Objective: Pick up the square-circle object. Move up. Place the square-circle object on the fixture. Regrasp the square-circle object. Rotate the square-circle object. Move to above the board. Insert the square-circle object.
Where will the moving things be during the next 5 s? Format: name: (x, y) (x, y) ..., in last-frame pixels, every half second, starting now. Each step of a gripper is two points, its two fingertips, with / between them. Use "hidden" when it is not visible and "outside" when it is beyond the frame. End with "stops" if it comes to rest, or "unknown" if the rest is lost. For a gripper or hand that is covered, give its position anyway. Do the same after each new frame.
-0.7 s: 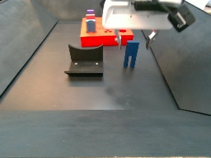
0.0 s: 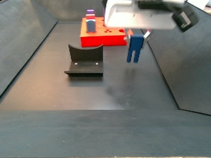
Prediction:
blue two-legged square-circle peg: (135, 48) (141, 32) (147, 15) (151, 4) hidden hidden hidden hidden hidden (123, 2) (122, 5)
gripper: (129, 47)/(140, 47) (134, 30)/(146, 30) (141, 9)/(154, 10) outside outside outside outside outside outside outside (118, 2)/(125, 2)

